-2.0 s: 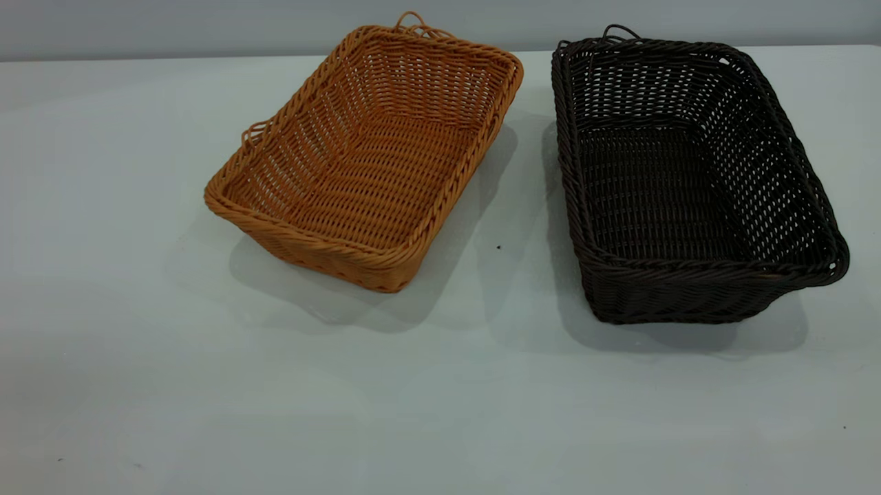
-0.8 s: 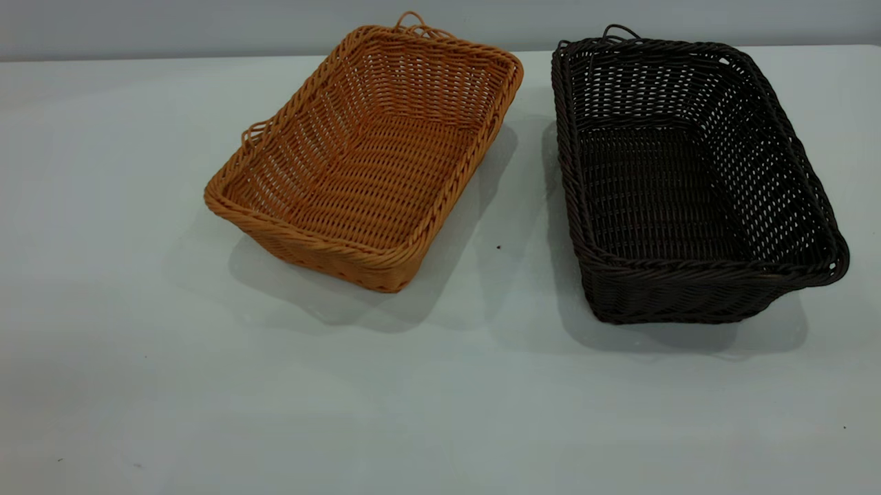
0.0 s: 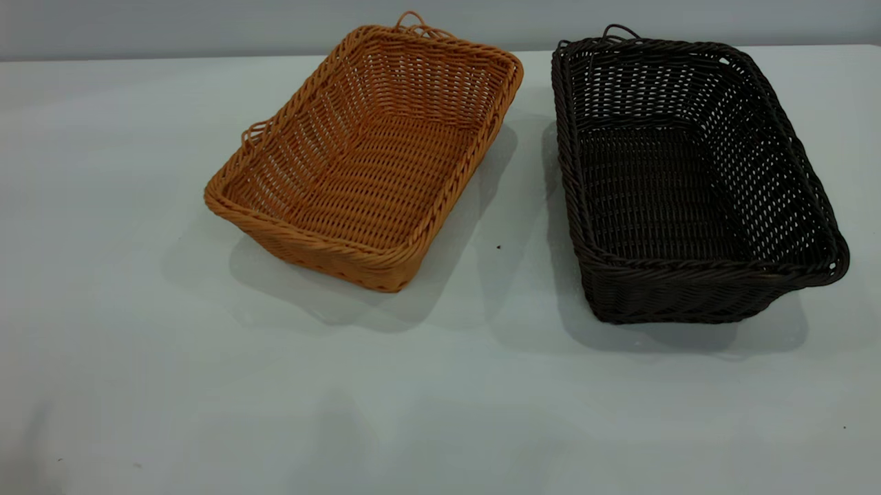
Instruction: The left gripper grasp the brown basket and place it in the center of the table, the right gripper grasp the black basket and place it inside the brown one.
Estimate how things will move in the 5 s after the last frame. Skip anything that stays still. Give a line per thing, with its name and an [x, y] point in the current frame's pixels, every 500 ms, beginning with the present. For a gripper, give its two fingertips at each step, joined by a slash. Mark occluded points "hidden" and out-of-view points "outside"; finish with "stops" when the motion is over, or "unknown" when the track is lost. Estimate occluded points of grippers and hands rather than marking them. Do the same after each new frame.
brown wicker basket: [368, 158] [368, 158] [368, 158] [360, 139] [335, 69] [297, 35] [292, 37] [292, 37] [291, 43] [287, 57] [282, 90]
black wicker basket: [691, 182] [691, 182] [691, 182] [691, 182] [691, 182] [691, 182] [691, 182] [691, 182] [682, 177] [667, 168] [711, 112]
robot's left gripper: outside outside [257, 64]/[301, 73] [295, 125]/[329, 133] [288, 26]/[294, 28] outside outside outside outside outside outside
robot's right gripper: outside outside outside outside [801, 124]/[877, 179] [654, 219]/[703, 267] [679, 215]/[737, 273] [691, 225]/[750, 281] [672, 258]/[730, 311] [711, 242]/[732, 262] [859, 142]/[866, 149]

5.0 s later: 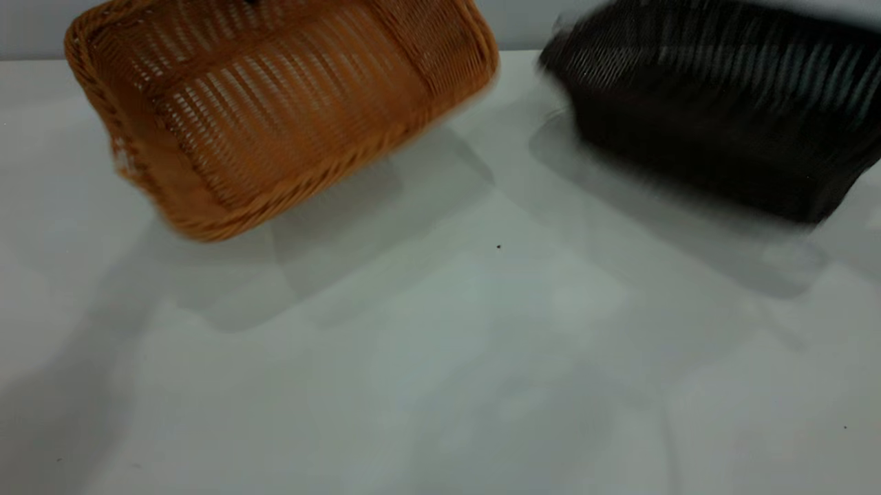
brown wicker basket: [281, 96] [403, 187] [456, 233] [458, 224] stops
black wicker basket: [724, 99] [785, 16] [785, 13] [699, 38] [529, 98] [452, 147] [454, 159] stops
robot's left gripper: outside [440, 122]/[439, 128] [482, 123]/[483, 156] outside outside outside outside outside outside outside outside
robot's right gripper: [879, 116]/outside outside outside outside [680, 47]/[689, 51] [621, 101]/[630, 105] [598, 99]/[649, 119] outside outside outside outside

